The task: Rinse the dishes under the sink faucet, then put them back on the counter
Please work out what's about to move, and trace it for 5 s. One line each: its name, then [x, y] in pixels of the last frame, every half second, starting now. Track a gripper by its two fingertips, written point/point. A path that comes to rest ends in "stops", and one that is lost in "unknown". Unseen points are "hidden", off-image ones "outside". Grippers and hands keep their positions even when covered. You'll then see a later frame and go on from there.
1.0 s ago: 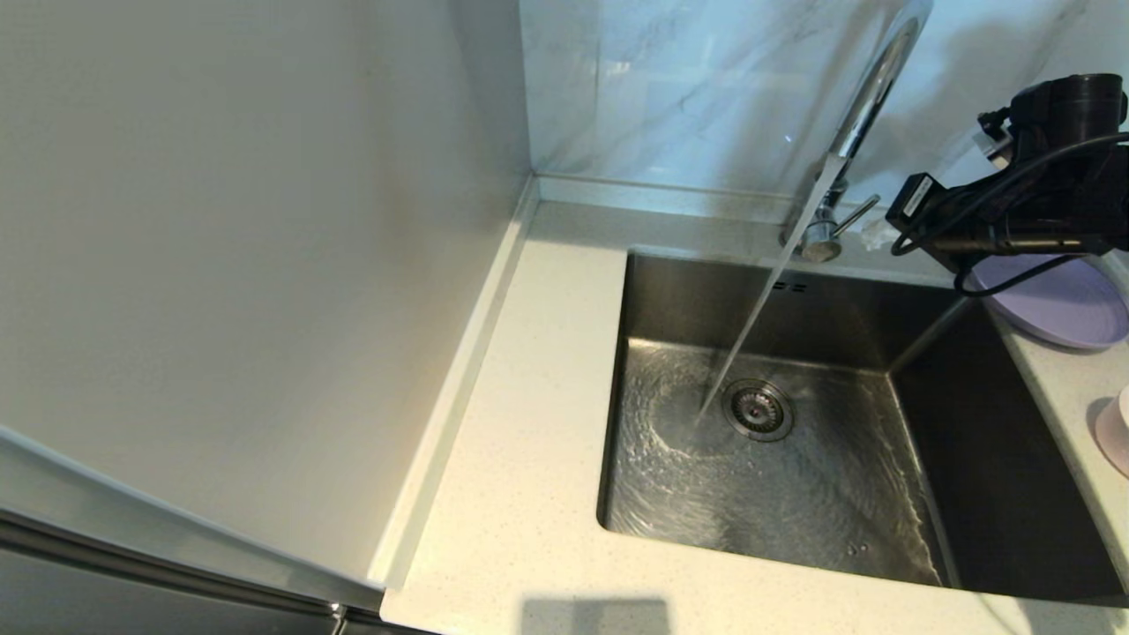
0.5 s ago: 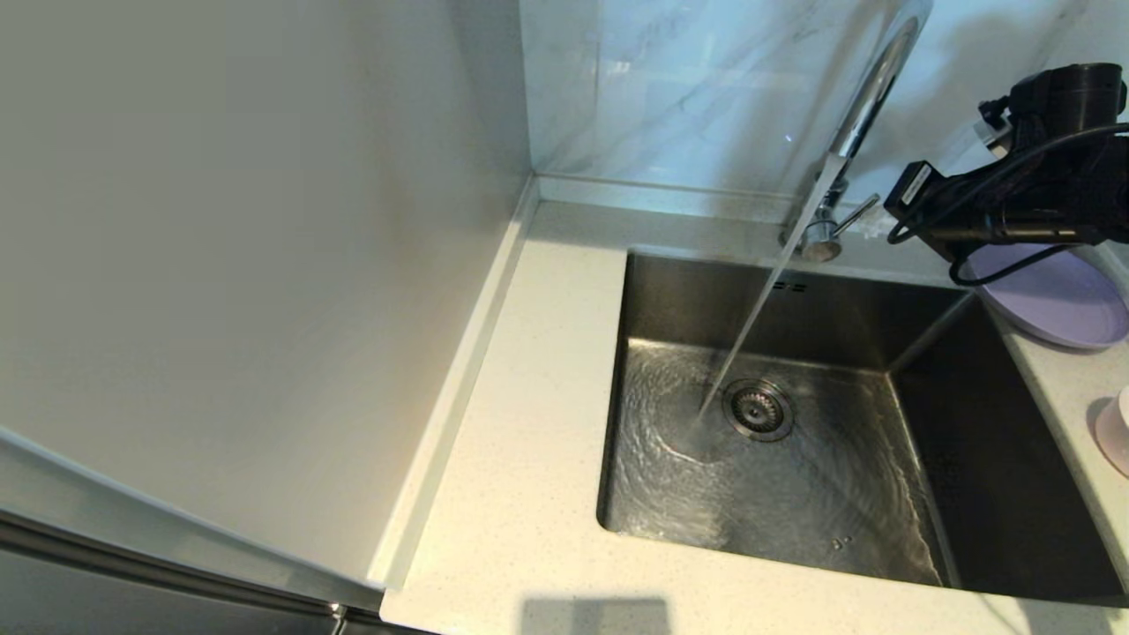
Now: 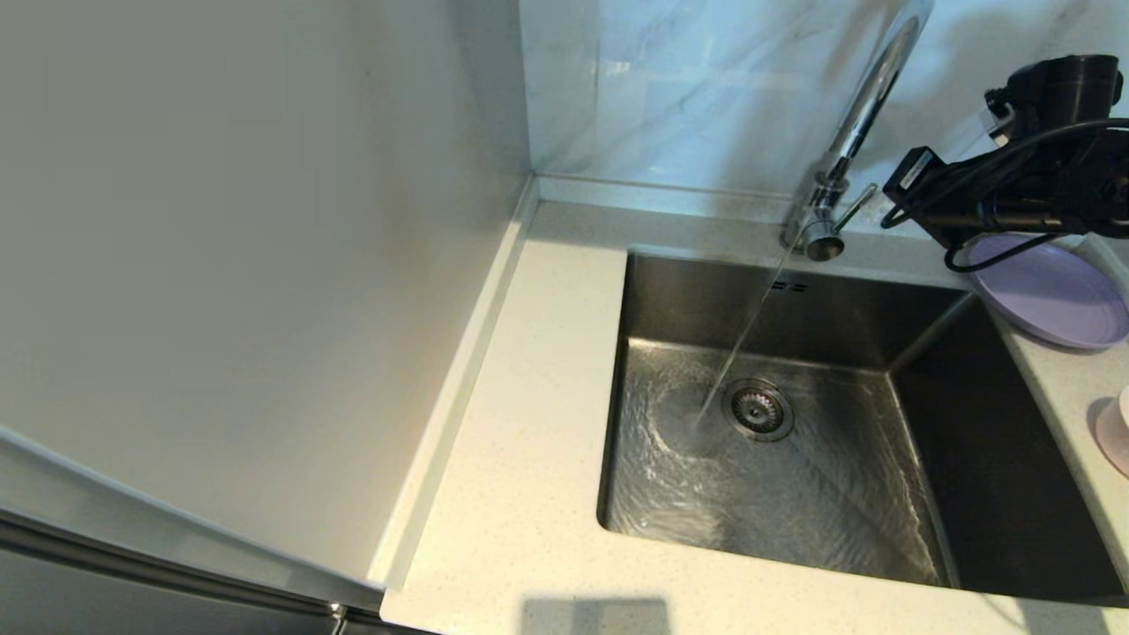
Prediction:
robot's right gripper: [871, 207]/[872, 208] [865, 197]/[867, 198] [921, 189]/[923, 190] outside outside outside outside outside outside outside outside

